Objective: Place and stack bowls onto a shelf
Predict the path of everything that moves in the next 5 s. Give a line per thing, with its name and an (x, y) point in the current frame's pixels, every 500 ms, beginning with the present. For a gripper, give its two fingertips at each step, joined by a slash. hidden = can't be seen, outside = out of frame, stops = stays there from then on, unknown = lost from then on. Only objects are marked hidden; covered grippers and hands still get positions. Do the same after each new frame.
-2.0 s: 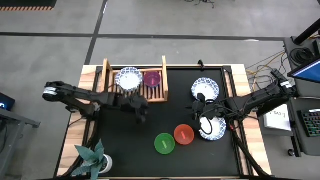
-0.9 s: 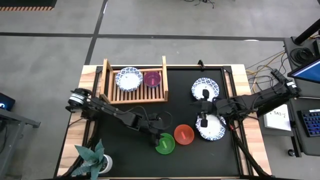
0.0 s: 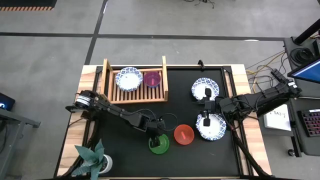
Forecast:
green bowl: (159, 143) (155, 123) (154, 104) (152, 85) (151, 74) (152, 76) (152, 77) stops
left gripper: (152, 147)/(154, 146) (149, 125)/(151, 125) (148, 107)/(150, 106) (147, 89)/(149, 88) (147, 78)/(149, 77) (147, 79)/(149, 78) (145, 80)/(149, 77) (144, 81)/(151, 75) (145, 83)/(153, 78) (146, 94)/(153, 91) (147, 119)/(154, 118)

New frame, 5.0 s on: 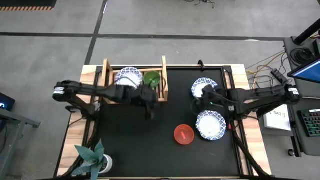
blue and white patterned bowl: (205, 90) (205, 90) (204, 91) (201, 94) (191, 106) (181, 119) (170, 115) (158, 100) (145, 86) (130, 75) (129, 77)
left gripper: (147, 119)/(154, 118) (146, 132)/(152, 129) (146, 131)/(152, 128) (148, 131)/(154, 127) (156, 130)/(160, 124) (165, 128)/(167, 120) (161, 120)/(162, 113) (149, 108)/(149, 104) (139, 96)/(139, 94) (134, 86)/(135, 84) (134, 88)/(134, 86)
right gripper: (196, 103)/(198, 112) (201, 97)/(196, 107) (200, 98)/(197, 104) (198, 102)/(196, 104) (193, 113)/(192, 116) (188, 125)/(187, 127) (188, 126)/(188, 131) (190, 122)/(193, 129) (191, 118)/(195, 128) (185, 121)/(187, 130) (184, 120)/(187, 130)

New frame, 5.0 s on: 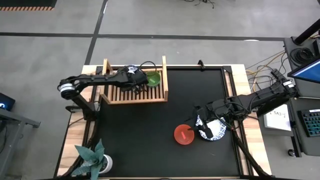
orange bowl: (184, 134) (184, 134) (184, 134) (184, 134) (184, 134) (184, 134) (183, 134) (178, 127) (167, 111) (155, 95) (153, 87)
left gripper: (134, 88)/(134, 86) (135, 92)/(133, 84) (148, 112)/(148, 102) (158, 124)/(160, 115) (166, 133)/(170, 124) (173, 141)/(181, 134) (176, 142)/(181, 138) (172, 135)/(174, 133) (160, 119)/(162, 118) (147, 103)/(150, 102) (146, 95)/(148, 94)
right gripper: (184, 120)/(187, 130) (184, 120)/(187, 130) (187, 125)/(190, 134) (191, 125)/(194, 134) (194, 123)/(198, 132) (198, 120)/(202, 130) stops

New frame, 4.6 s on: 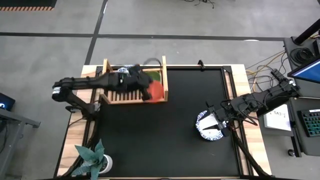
orange bowl: (153, 91) (153, 86) (152, 81) (152, 77) stops
blue and white patterned bowl: (211, 125) (211, 125) (211, 125) (211, 125) (211, 125) (211, 125) (211, 125) (203, 125) (183, 130) (170, 133) (165, 122)
left gripper: (145, 100)/(147, 99) (146, 94)/(148, 92) (146, 87)/(149, 85) (147, 84)/(150, 81) (145, 101)/(152, 98) (144, 137)/(151, 134) (143, 143)/(150, 138) (144, 143)/(152, 137) (152, 141)/(157, 133) (160, 135)/(162, 126) (156, 126)/(157, 120)
right gripper: (198, 120)/(202, 129) (198, 120)/(202, 129) (198, 120)/(202, 129) (198, 119)/(202, 129) (197, 117)/(200, 127) (194, 120)/(195, 128) (199, 128)/(195, 134) (199, 132)/(198, 134) (190, 134)/(189, 137) (184, 136)/(184, 139) (184, 128)/(184, 134)

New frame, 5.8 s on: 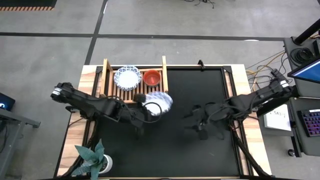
blue and white patterned bowl: (157, 103) (130, 73) (128, 74) (128, 76) stops
left gripper: (149, 111)/(149, 109) (132, 85)/(133, 83) (132, 85)/(133, 83) (134, 95)/(132, 90) (137, 106)/(131, 97) (134, 120)/(134, 114) (125, 107)/(126, 105) (124, 103)/(126, 101) (123, 98)/(124, 96) stops
right gripper: (183, 117)/(184, 127) (184, 114)/(185, 125) (184, 114)/(185, 125) (183, 115)/(185, 126) (183, 116)/(186, 127) (194, 108)/(197, 118) (201, 107)/(206, 116) (207, 101)/(210, 111) (208, 104)/(210, 115) (205, 106)/(209, 116) (203, 102)/(204, 111)

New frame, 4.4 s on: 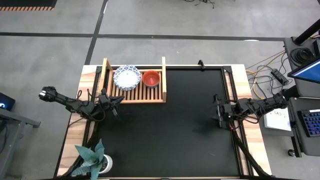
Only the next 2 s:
right gripper: (206, 107)/(210, 118) (203, 102)/(205, 111) stops

